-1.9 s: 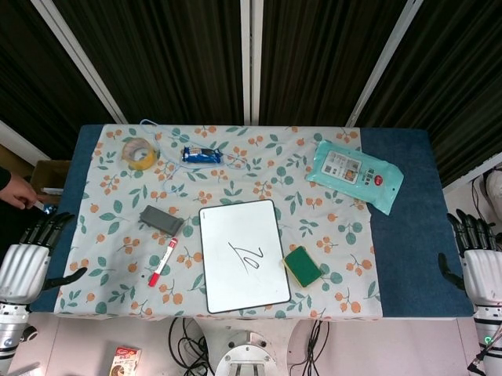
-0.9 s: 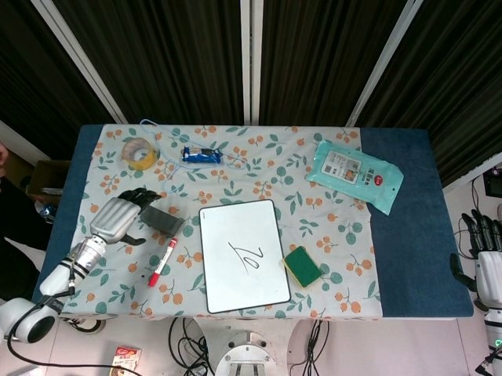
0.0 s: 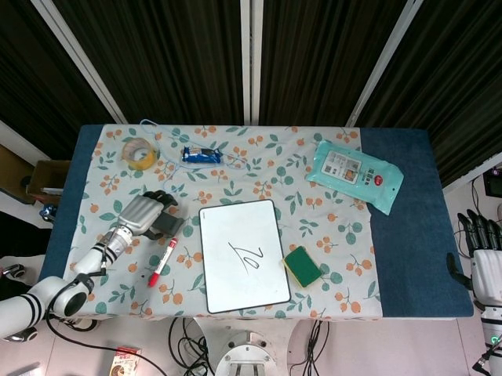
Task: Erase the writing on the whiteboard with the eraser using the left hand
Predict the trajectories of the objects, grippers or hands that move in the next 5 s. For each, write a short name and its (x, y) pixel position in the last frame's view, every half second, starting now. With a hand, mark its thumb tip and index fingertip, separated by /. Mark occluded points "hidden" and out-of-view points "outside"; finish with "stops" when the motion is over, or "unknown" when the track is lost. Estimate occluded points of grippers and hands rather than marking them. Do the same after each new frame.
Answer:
dark grey whiteboard eraser: (162, 220) (162, 220) (162, 220) (166, 220) (189, 233) (209, 271) (227, 281) (237, 279) (242, 267) (241, 248) (247, 241)
left robot hand: (162, 235)/(177, 204) (161, 233)/(174, 210) (161, 231)/(170, 213) (166, 231)/(172, 213) (187, 245)/(195, 226) (206, 283)/(217, 264) (223, 292)/(235, 274) (233, 290)/(246, 271) (240, 277)/(251, 260) (239, 258)/(249, 241) (245, 252)/(255, 234)
right robot hand: (449, 253)/(458, 213) (449, 253)/(457, 213) (448, 253)/(457, 213) (447, 252)/(454, 212) (446, 251)/(454, 211) (451, 251)/(460, 211) (458, 250)/(469, 211) (466, 250)/(478, 210) (471, 249)/(484, 210) (475, 250)/(491, 210) (478, 251)/(495, 211)
human hand: outside (8, 285)/(3, 290) (12, 249)/(7, 258) (7, 241)/(2, 249) (5, 257)/(2, 263) outside outside outside (8, 186)/(19, 183) (9, 200)/(17, 196) (5, 196)/(11, 191)

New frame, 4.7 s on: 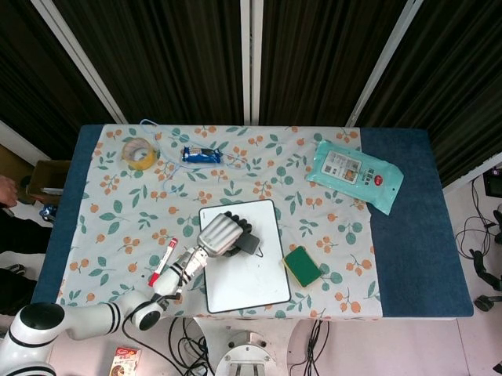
dark grey whiteboard eraser: (239, 240) (252, 242) (260, 263) (262, 287) (258, 273) (232, 242) (224, 237) (229, 266) (231, 269) (233, 256) (227, 234)
left robot hand: (238, 250)/(248, 233) (250, 253)/(260, 235) (258, 273)/(269, 257) (260, 297)/(272, 280) (257, 283)/(267, 266) (234, 253)/(241, 235) (226, 248)/(232, 230) (229, 277)/(238, 259) (230, 280)/(239, 262) (233, 266)/(240, 248) (229, 245)/(235, 226)
right robot hand: (477, 251)/(494, 211) (479, 251)/(496, 211) (481, 251)/(498, 211) (482, 251)/(499, 211) (482, 252)/(500, 212) (479, 253)/(496, 212) (474, 252)/(489, 212) (472, 252)/(487, 213) (472, 252)/(484, 214) (469, 253)/(481, 214) (468, 255)/(479, 216)
human hand: (9, 207)/(16, 203) (2, 188)/(7, 183) outside (3, 191)/(13, 186) (5, 213)/(13, 209) (2, 183)/(7, 178) (1, 172)/(5, 164) (1, 201)/(5, 194) (1, 208)/(4, 201) (1, 190)/(6, 183) (3, 177)/(8, 172)

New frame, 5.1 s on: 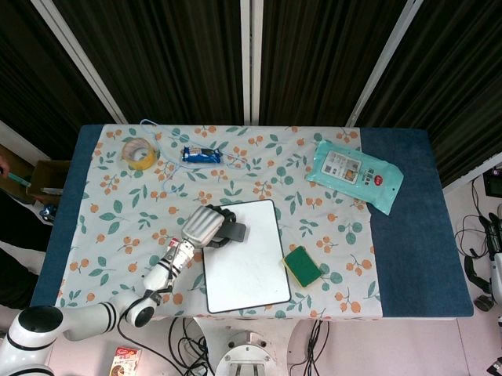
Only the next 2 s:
dark grey whiteboard eraser: (225, 230) (202, 199) (167, 203) (160, 211) (160, 211)
left robot hand: (227, 240)/(233, 222) (206, 210)/(209, 190) (171, 214)/(173, 194) (162, 223)/(165, 198) (154, 223)/(158, 177)
right robot hand: (468, 255)/(478, 216) (464, 255)/(475, 215) (458, 254)/(466, 215) stops
human hand: (3, 175)/(9, 171) (2, 208)/(8, 202) (1, 204)/(5, 198) (1, 186)/(7, 181) (2, 179)/(13, 177)

